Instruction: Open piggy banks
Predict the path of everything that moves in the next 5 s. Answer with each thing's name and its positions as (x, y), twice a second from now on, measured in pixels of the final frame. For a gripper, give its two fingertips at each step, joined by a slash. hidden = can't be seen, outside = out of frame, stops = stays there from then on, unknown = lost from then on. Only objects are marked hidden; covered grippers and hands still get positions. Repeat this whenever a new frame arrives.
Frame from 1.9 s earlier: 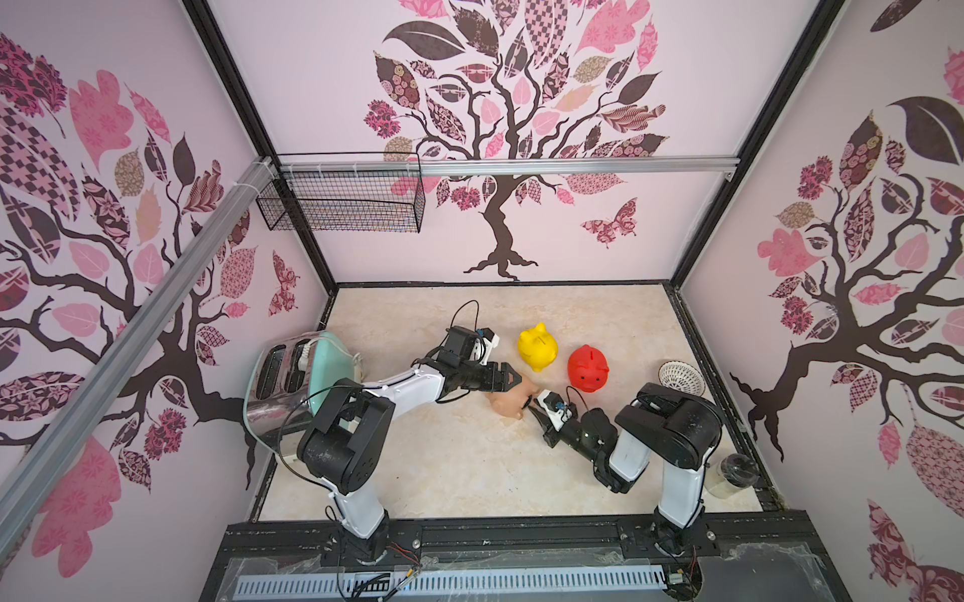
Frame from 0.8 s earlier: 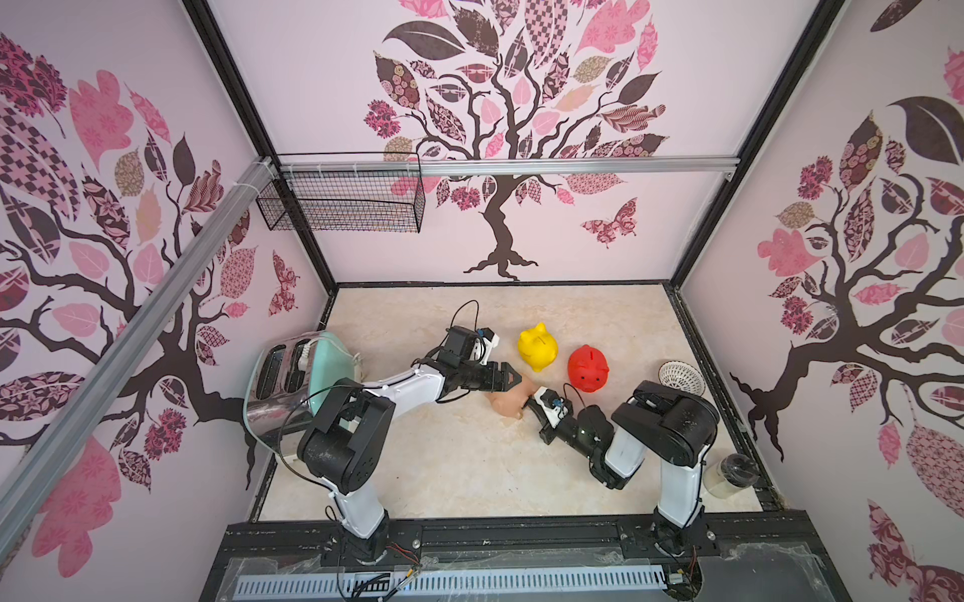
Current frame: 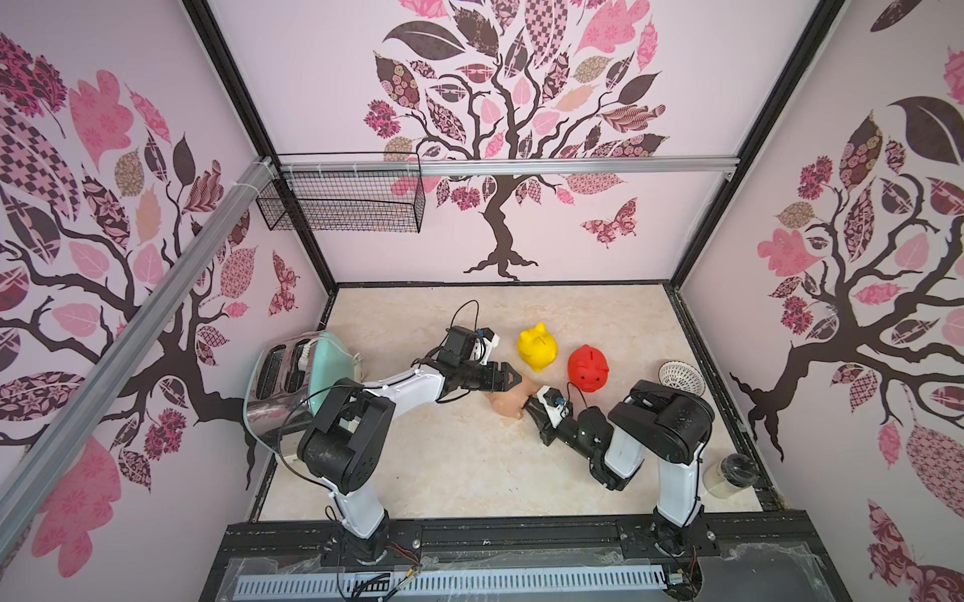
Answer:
black round plug: (527, 402) (527, 402) (526, 402) (526, 402) (528, 402) (531, 402) (534, 404) (544, 414) (556, 427) (568, 439) (571, 441)
robot's right gripper: (525, 406)/(530, 400) (524, 405)/(529, 400) (523, 402)/(525, 400) (524, 402)/(525, 401) (525, 402)/(526, 400) (529, 403)/(530, 402) (534, 408)/(534, 407) (544, 402)/(545, 402) (560, 411)/(561, 411) (568, 434)/(569, 434) (566, 438)/(576, 437)

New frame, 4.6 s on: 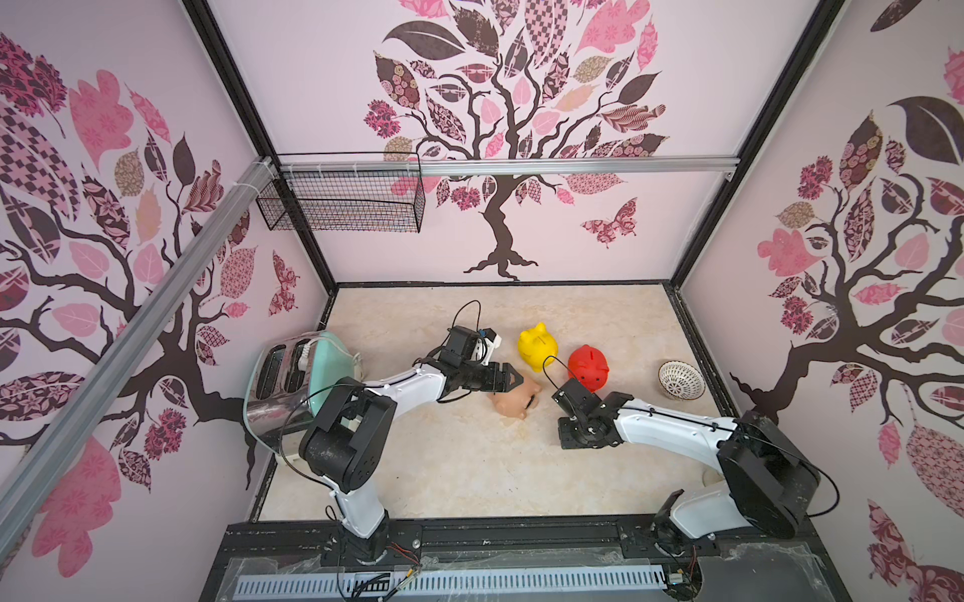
robot's right gripper: (570, 438)/(571, 438) (567, 434)/(577, 434) (546, 414)/(552, 416) (540, 401)/(544, 402) (540, 400)/(543, 401) (535, 406)/(537, 408) (521, 409)/(522, 410) (504, 408)/(506, 410) (503, 407)/(506, 410) (513, 405)/(519, 409) (530, 413)/(537, 417)

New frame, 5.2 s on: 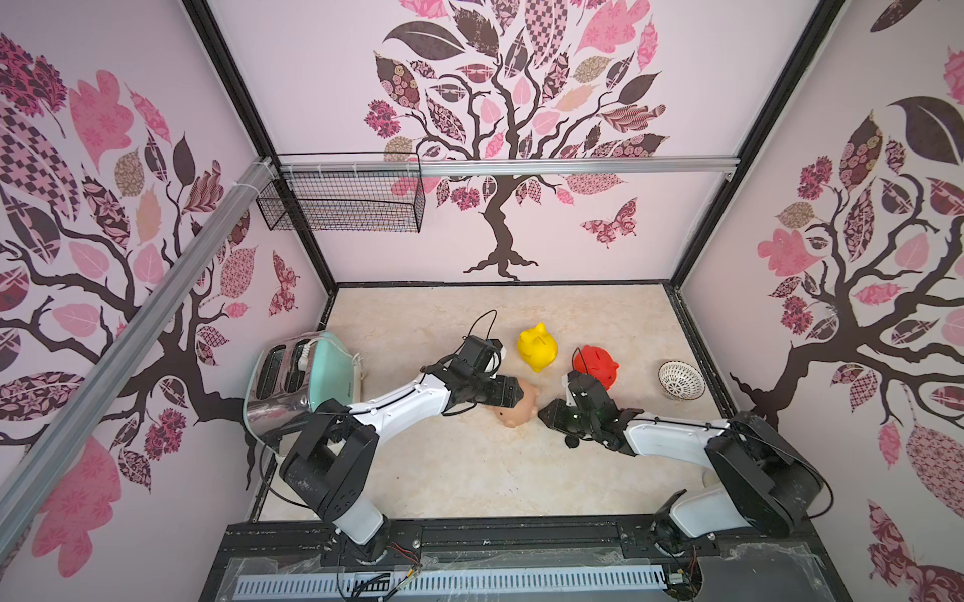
pink piggy bank: (515, 403) (517, 403) (517, 403) (517, 402) (514, 397) (495, 394) (493, 395) (493, 385) (495, 384) stops
robot's left gripper: (496, 393)/(522, 395) (496, 392)/(522, 395) (498, 392)/(524, 395) (498, 391)/(523, 393) (490, 390)/(517, 389) (460, 396)/(489, 386) (457, 396)/(487, 387) (469, 376)/(500, 372) (476, 371)/(505, 369) stops
robot's right gripper: (538, 415)/(546, 418) (533, 401)/(549, 409) (523, 402)/(539, 410) (518, 402)/(534, 410) (518, 400)/(532, 408) (524, 410)/(539, 418) (525, 407)/(540, 414) (529, 401)/(546, 405) (519, 410)/(534, 406) (508, 398)/(526, 389) (498, 393)/(518, 381)

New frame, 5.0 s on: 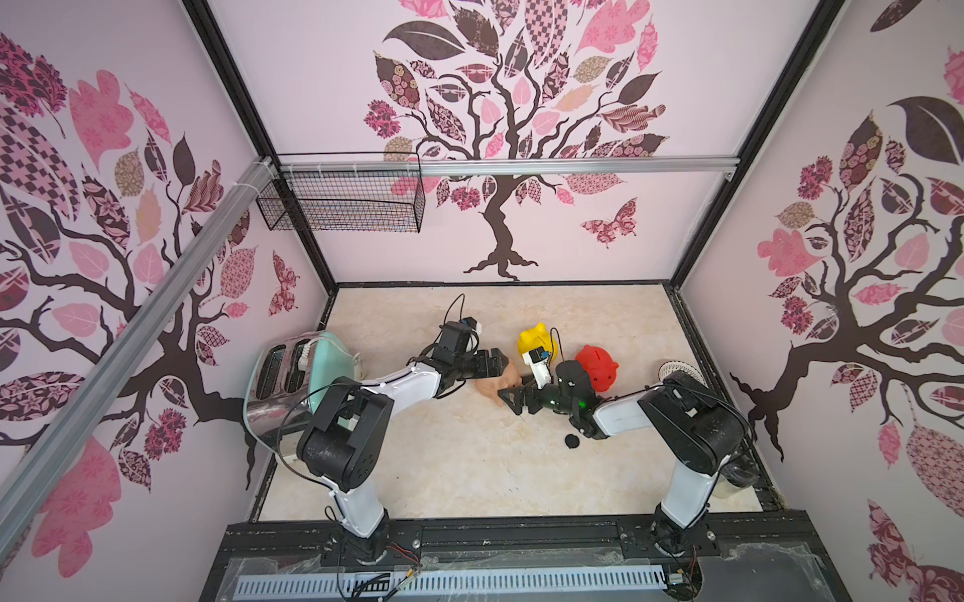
pink piggy bank: (496, 378) (493, 376) (488, 375) (490, 375) (494, 372) (499, 369) (500, 367) (493, 363) (480, 353) (461, 344) (458, 345)
robot's left gripper: (480, 365)/(507, 362) (479, 362)/(505, 359) (476, 358)/(504, 355) (478, 358)/(506, 354) (480, 353)/(508, 348) (483, 348)/(512, 343) (460, 335)/(492, 328) (406, 372)/(440, 355) (402, 376)/(436, 359) (402, 376)/(436, 359) (408, 376)/(443, 361)
robot's right gripper: (498, 393)/(518, 381) (495, 390)/(515, 379) (494, 384)/(509, 384) (497, 384)/(509, 393) (498, 376)/(513, 386) (506, 379)/(524, 383) (508, 387)/(532, 377) (491, 388)/(512, 379) (475, 373)/(496, 371) (454, 365)/(473, 362) (485, 371)/(510, 364)

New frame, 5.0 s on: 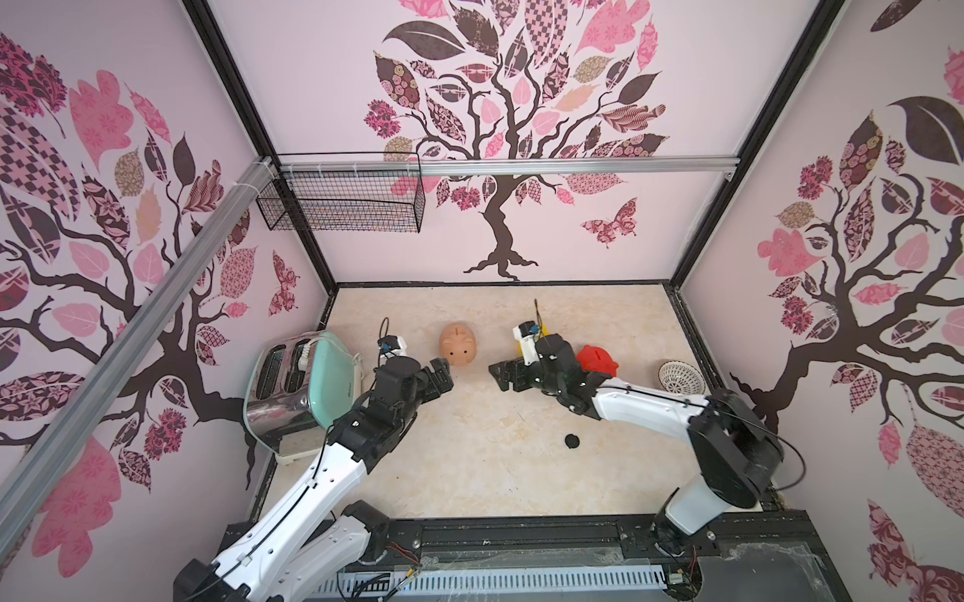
yellow piggy bank: (538, 346) (538, 349) (535, 352) (530, 377) (528, 410) (526, 423) (526, 423) (514, 429) (514, 432) stops
robot's left gripper: (412, 376)/(448, 362) (442, 373)/(477, 365) (450, 374)/(485, 368) (455, 381)/(488, 376) (469, 411)/(497, 407) (505, 439)/(525, 438) (506, 425)/(537, 421) (491, 419)/(525, 411) (488, 418)/(526, 421) (493, 418)/(533, 422) (500, 420)/(540, 424)
robot's right gripper: (490, 367)/(517, 360) (528, 321)/(560, 321) (527, 330)/(553, 333) (524, 356)/(547, 361) (536, 393)/(560, 397) (556, 417)/(574, 418) (544, 413)/(561, 416) (533, 415)/(545, 419) (534, 415)/(546, 419) (547, 412)/(569, 419) (550, 414)/(573, 421)

